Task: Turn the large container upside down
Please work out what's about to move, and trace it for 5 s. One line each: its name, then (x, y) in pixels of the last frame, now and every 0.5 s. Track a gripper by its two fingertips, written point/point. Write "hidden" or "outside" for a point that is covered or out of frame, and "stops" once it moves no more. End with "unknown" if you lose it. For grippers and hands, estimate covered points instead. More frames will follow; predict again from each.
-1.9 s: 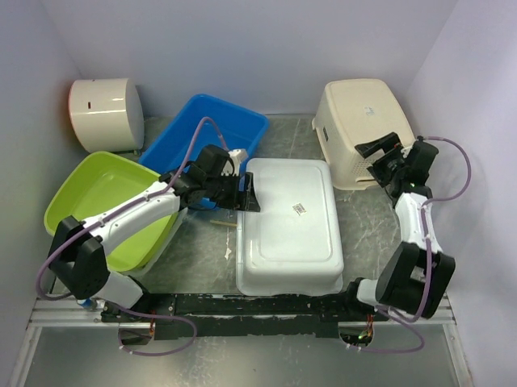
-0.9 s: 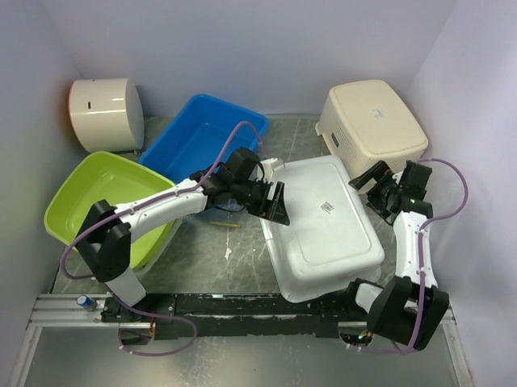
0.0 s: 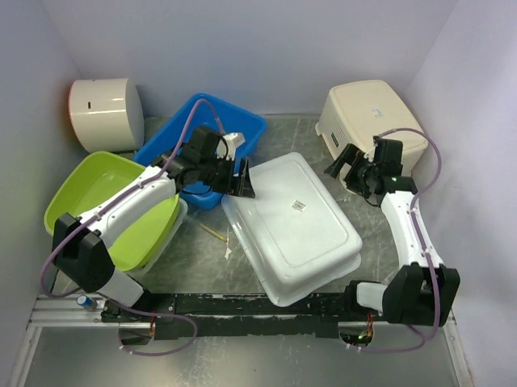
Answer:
large white tub: (292, 227) (292, 227) (291, 230) (289, 231) (287, 223) (291, 216) (302, 216) (339, 231) (354, 237) stops
robot's left gripper: (236, 191)/(254, 194) (260, 149)/(277, 156) (258, 168)/(273, 174) (251, 175)/(267, 181) (243, 173)/(260, 179) (243, 174)/(260, 180) (251, 185)/(268, 192) (266, 212)/(282, 219) (297, 232)/(310, 239) (286, 213)/(301, 223) (281, 220)/(296, 226)
robot's right gripper: (326, 171)/(348, 186) (348, 199)/(370, 223) (339, 228)/(359, 255) (336, 224)/(355, 251) (335, 209)/(353, 234) (340, 192)/(359, 215) (349, 184)/(371, 204) (361, 179)/(384, 199) (346, 175)/(369, 196) (353, 149)/(377, 168) (356, 140)/(376, 161)

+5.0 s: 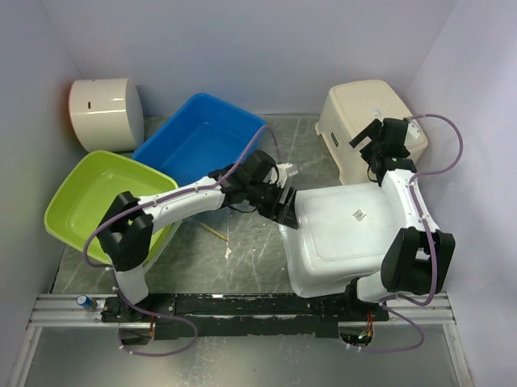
cream laundry basket: (372, 135) (360, 131) (359, 132) (359, 132) (365, 133) stops
blue tub: (200, 150) (200, 150) (200, 150) (200, 150) (200, 150) (200, 150) (200, 149) (210, 146) (249, 139) (234, 143) (217, 140)
robot's left gripper: (283, 220)/(297, 226) (297, 212)/(311, 219) (305, 211)/(318, 217) (288, 190)/(306, 199) (269, 187)/(288, 196) (245, 164)/(266, 170) (227, 164)/(247, 173) (243, 150)/(246, 151) (253, 125)/(256, 124) (229, 121)/(229, 118) (206, 114)/(205, 111)
robot's right gripper: (356, 141)/(376, 161) (341, 137)/(357, 156) (355, 131)/(377, 148) (311, 115)/(336, 127) (311, 118)/(335, 132) (315, 114)/(339, 128) (321, 129)/(349, 139) (329, 135)/(358, 146) (334, 134)/(364, 145) stops

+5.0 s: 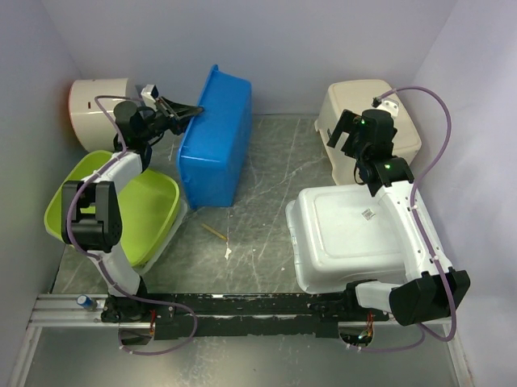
cream laundry basket: (368, 133) (368, 133) (368, 133) (368, 133) (368, 133) (368, 133) (369, 133) (369, 133) (370, 133) (380, 133) (380, 133)
blue tub: (216, 139) (206, 139) (208, 141) (228, 153) (232, 159) (260, 155) (280, 149) (280, 148) (282, 148) (294, 148) (295, 148)
robot's left gripper: (204, 114)/(203, 111) (188, 114)/(188, 111) (175, 126)/(179, 122) (182, 155)/(193, 145) (182, 151)/(198, 142) (222, 153)/(236, 148) (244, 144)/(257, 139) (227, 134)/(244, 127) (242, 133)/(258, 127) (260, 131)/(274, 127) (253, 129)/(271, 127)
robot's right gripper: (335, 134)/(365, 145) (335, 134)/(365, 146) (332, 134)/(362, 146) (332, 134)/(361, 146) (332, 135)/(361, 146) (331, 137)/(360, 149) (333, 141)/(363, 152) (334, 143)/(364, 154) (336, 145)/(366, 156) stops

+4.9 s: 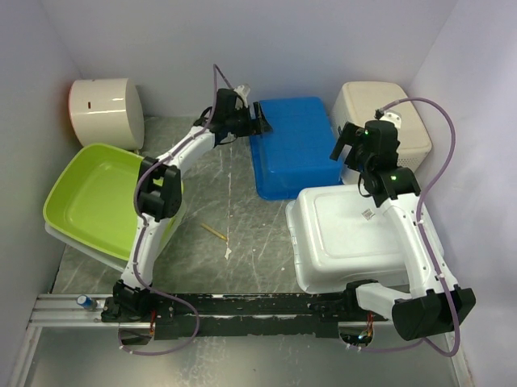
green tub: (113, 202) (113, 202) (114, 201) (114, 201) (114, 198) (113, 173) (139, 137) (223, 124) (228, 132) (220, 145) (219, 151)
robot's left gripper: (256, 132)/(273, 130) (181, 120)/(211, 120) (123, 170)/(147, 158) (131, 166)/(149, 153) (137, 165)/(145, 158) (130, 148)/(130, 148) (150, 115)/(150, 115) (222, 110)/(222, 110) (217, 113)/(217, 113) (203, 125)/(203, 125) (198, 147)/(196, 134)
robot's right gripper: (337, 148)/(367, 159) (327, 149)/(356, 160) (321, 148)/(349, 157) stops

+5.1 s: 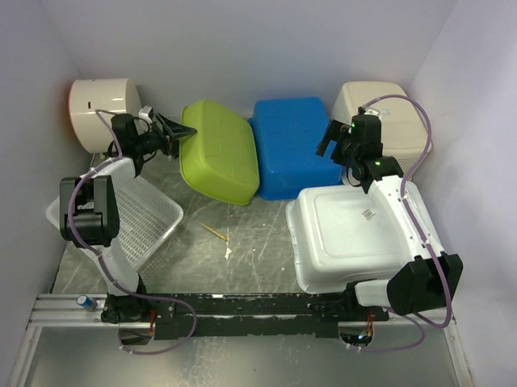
green tub: (219, 152) (209, 153) (200, 153) (196, 154) stops
white perforated basket: (115, 217) (115, 217) (115, 217) (115, 217) (115, 217) (114, 217) (115, 217) (130, 205) (182, 167) (230, 173) (231, 213)
robot's left gripper: (195, 145)/(196, 131) (174, 140)/(186, 126) (163, 142)/(180, 130) (175, 151)/(194, 142) (147, 144)/(171, 135) (143, 189)/(166, 178) (151, 197)/(157, 193) (152, 186)/(152, 186) (175, 153)/(176, 153) (208, 170)/(208, 170) (211, 201)/(211, 200)
robot's right gripper: (319, 146)/(347, 156) (274, 161)/(299, 166) (225, 195)/(249, 192) (218, 201)/(242, 199) (209, 190)/(233, 189) (227, 190)/(253, 189) (243, 183)/(270, 182) (261, 159)/(289, 160) (280, 147)/(309, 150) (287, 144)/(315, 148) (289, 143)/(318, 147)

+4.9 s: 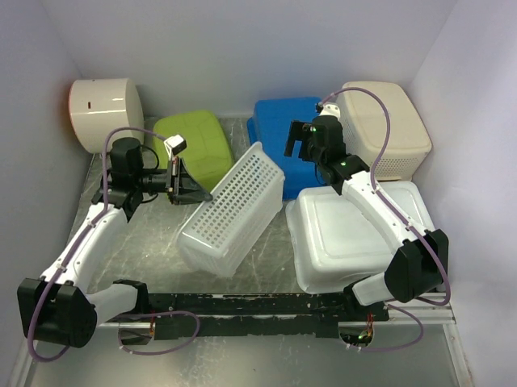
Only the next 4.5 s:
white perforated basket: (231, 210) (231, 231) (231, 234) (222, 242) (221, 245) (217, 243) (208, 236) (199, 228) stops
robot's left gripper: (211, 198)/(211, 197) (211, 216)/(211, 215) (201, 221)/(201, 211) (176, 205)/(184, 194) (150, 167)/(171, 155) (135, 155)/(159, 143) (130, 154)/(154, 142) (130, 152)/(155, 140) (160, 159)/(188, 153) (143, 163)/(172, 156)
robot's right gripper: (288, 143)/(317, 147) (289, 144)/(319, 147) (289, 144)/(318, 147) (285, 148)/(314, 150) (245, 201)/(268, 191) (235, 268)/(250, 243) (215, 245)/(240, 227) (216, 187)/(245, 182) (275, 134)/(307, 139) (337, 148)/(365, 158)

